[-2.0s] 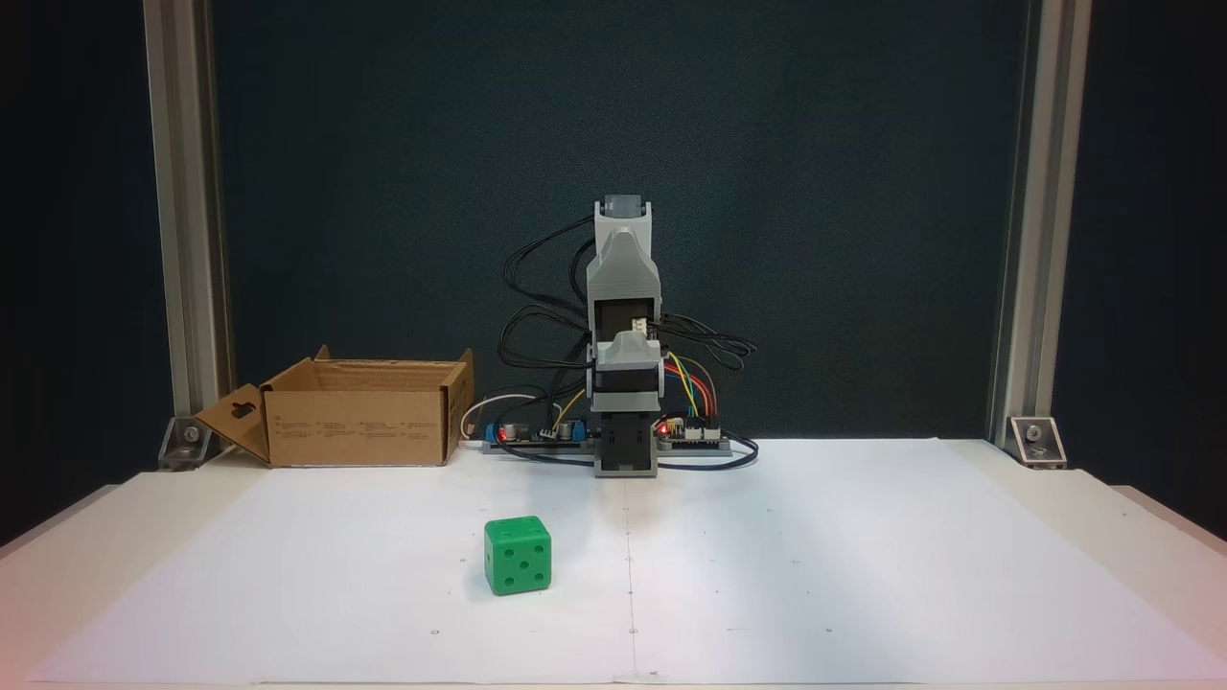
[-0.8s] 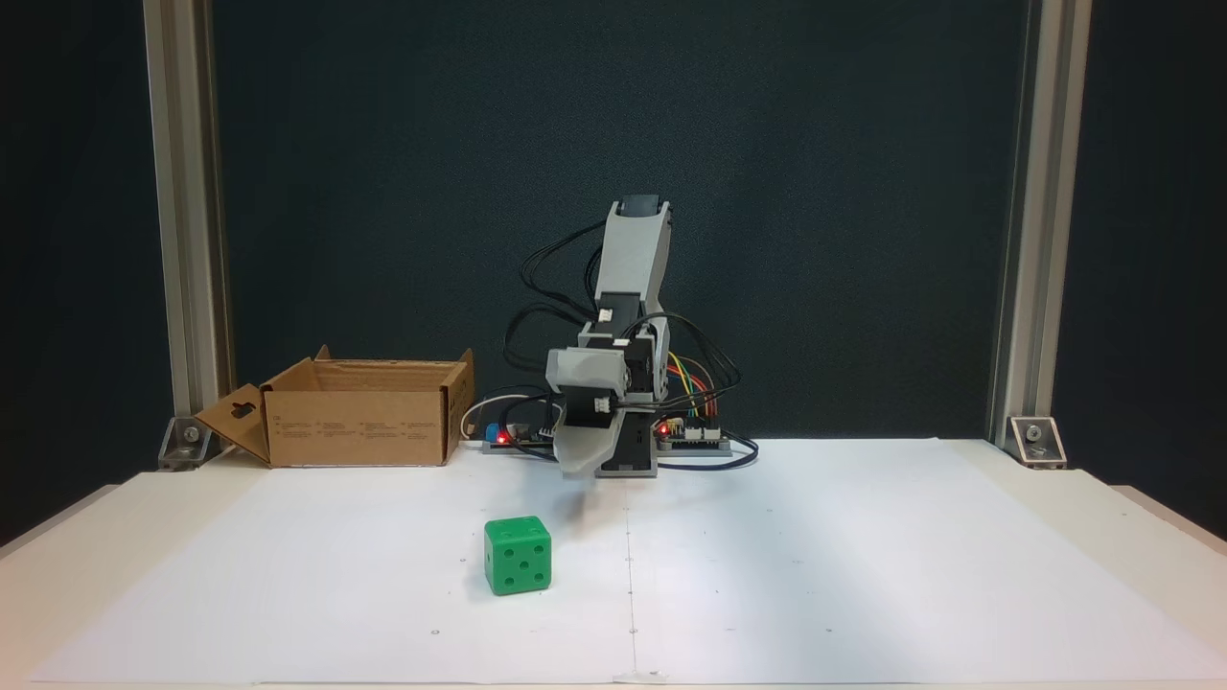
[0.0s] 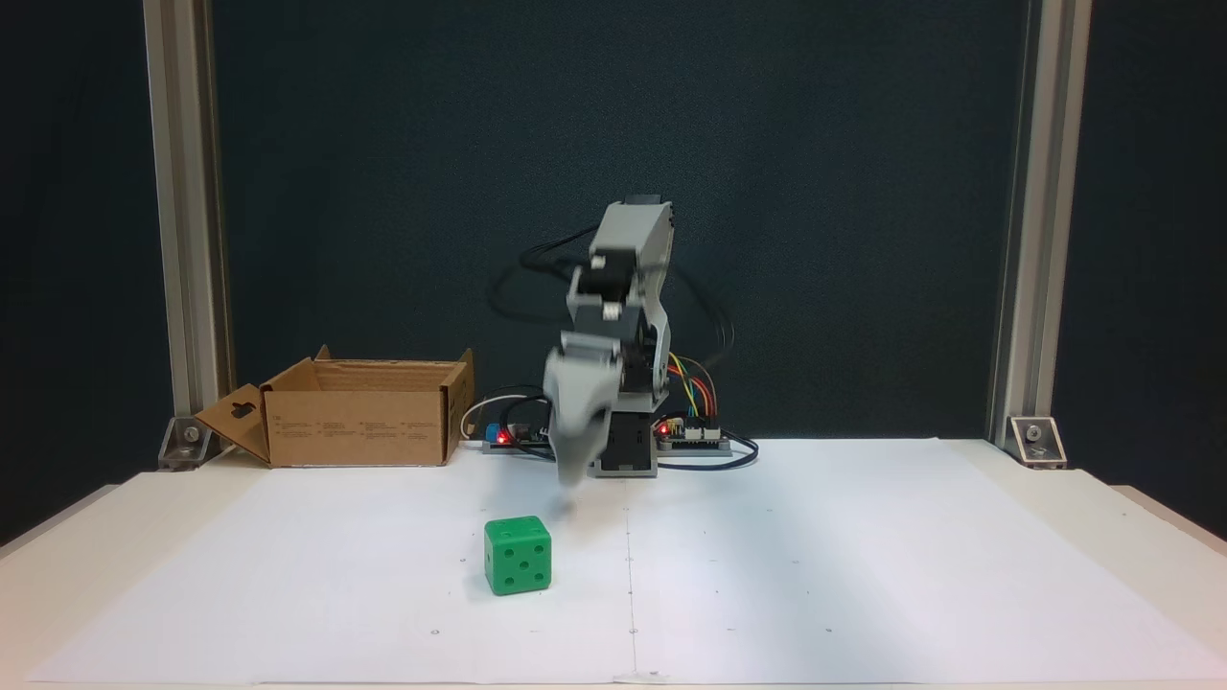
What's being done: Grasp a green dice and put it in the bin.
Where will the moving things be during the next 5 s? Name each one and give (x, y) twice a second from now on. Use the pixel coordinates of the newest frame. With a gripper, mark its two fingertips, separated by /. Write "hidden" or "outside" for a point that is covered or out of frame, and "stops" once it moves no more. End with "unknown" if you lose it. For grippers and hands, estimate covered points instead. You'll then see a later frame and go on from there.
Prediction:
gripper: (577, 431)/(578, 469) (583, 323)/(579, 363) (600, 394)/(588, 395) (588, 401)/(568, 399) (573, 453)/(554, 442) (561, 468)/(544, 458) (557, 506)/(540, 489) (554, 533)/(533, 511) (544, 532)/(523, 515) (543, 532)/(524, 510) (539, 476)/(520, 459)

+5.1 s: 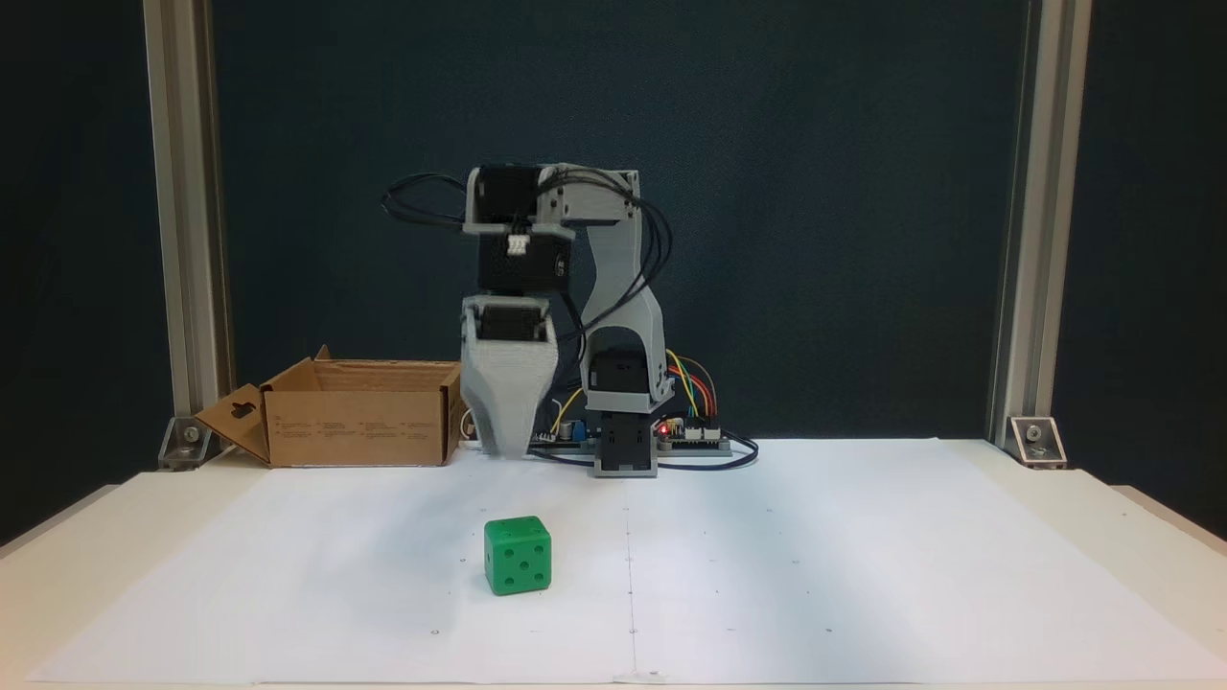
green dice: (518, 556) (518, 556) (518, 556) (518, 556) (518, 556) (518, 556) (518, 556) (515, 554) (480, 492) (423, 392) (363, 314)
gripper: (529, 474)/(511, 458) (534, 514)/(515, 487) (547, 531)/(527, 498) (546, 536)/(526, 503) (544, 567)/(525, 530) (541, 582)/(523, 543) (537, 598)/(520, 559) (529, 597)/(523, 563) (523, 588)/(526, 566) (428, 420)/(445, 419) (315, 316)/(352, 327)

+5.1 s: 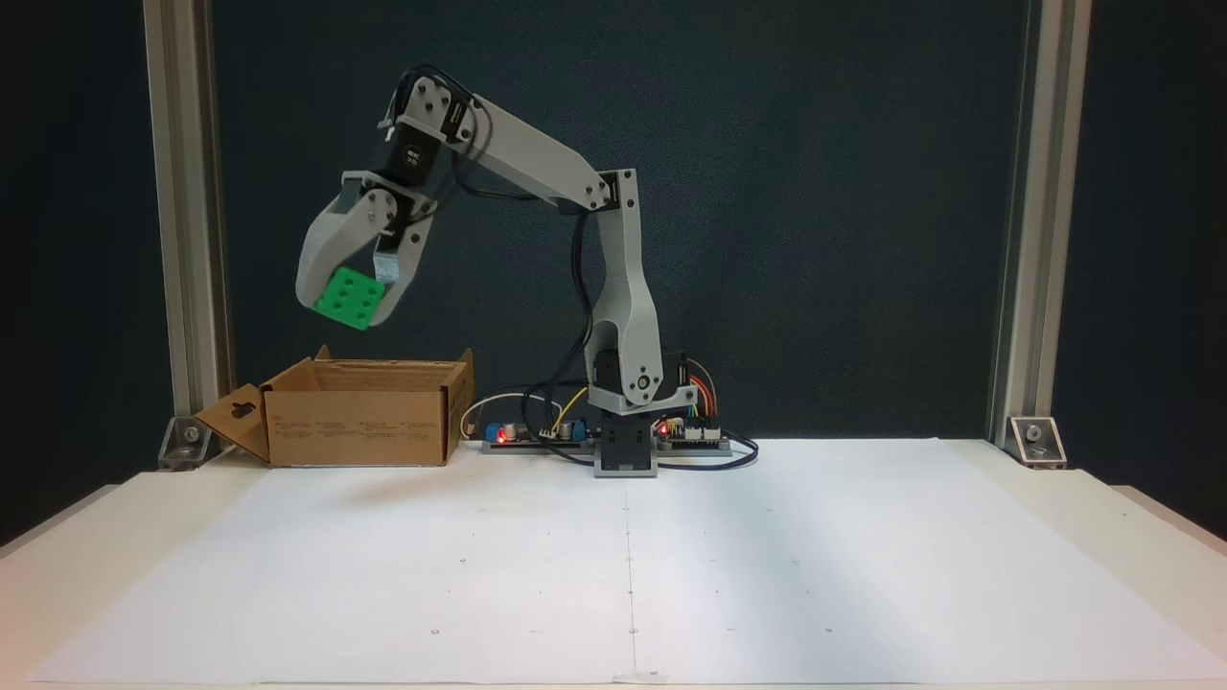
green dice: (351, 299) (340, 303) (350, 331) (362, 365) (369, 385) hidden hidden hidden hidden hidden hidden
gripper: (307, 302)/(345, 316) (310, 290)/(342, 303) (333, 347)/(361, 353) (357, 385)/(384, 387) (350, 393)/(377, 398) (301, 348)/(352, 369) (227, 210)/(270, 263) (204, 98)/(246, 178) (360, 26)/(392, 134) (607, 107)/(616, 203) (657, 237)/(658, 319)

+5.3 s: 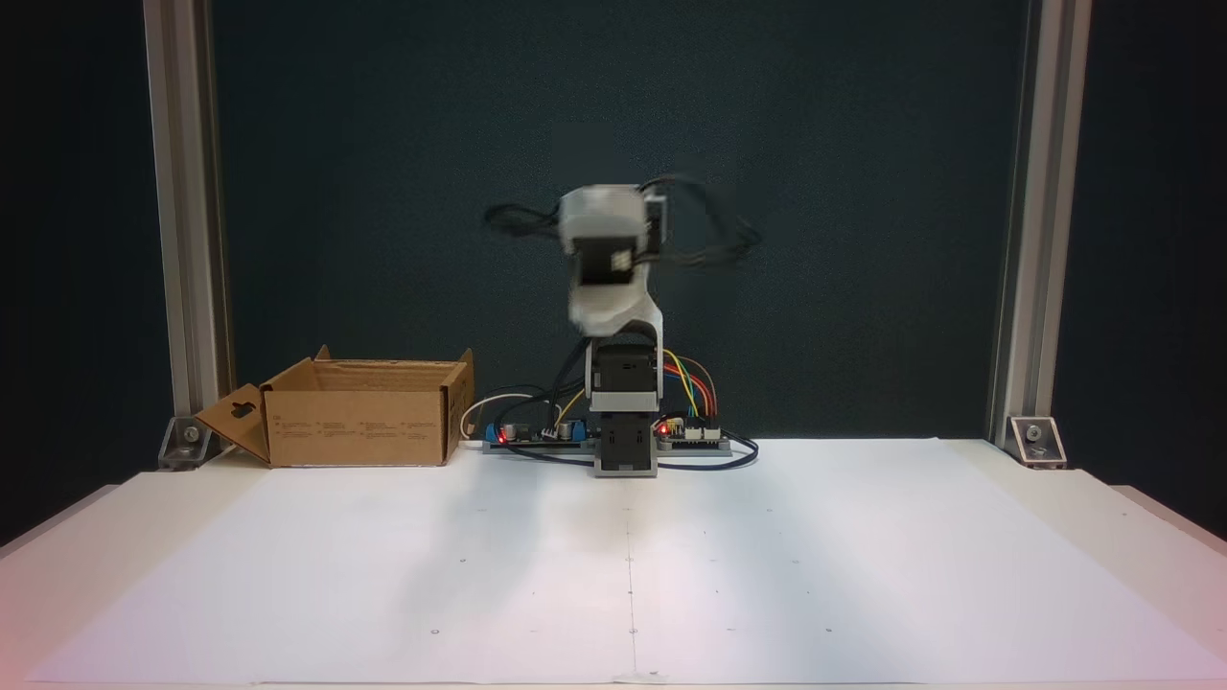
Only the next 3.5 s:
gripper: (598, 204)/(607, 294) (595, 195)/(603, 287) (598, 272)/(606, 357) (602, 263)/(609, 349) (606, 231)/(610, 314) (609, 190)/(612, 263) (609, 203)/(613, 278) (610, 204)/(613, 279)

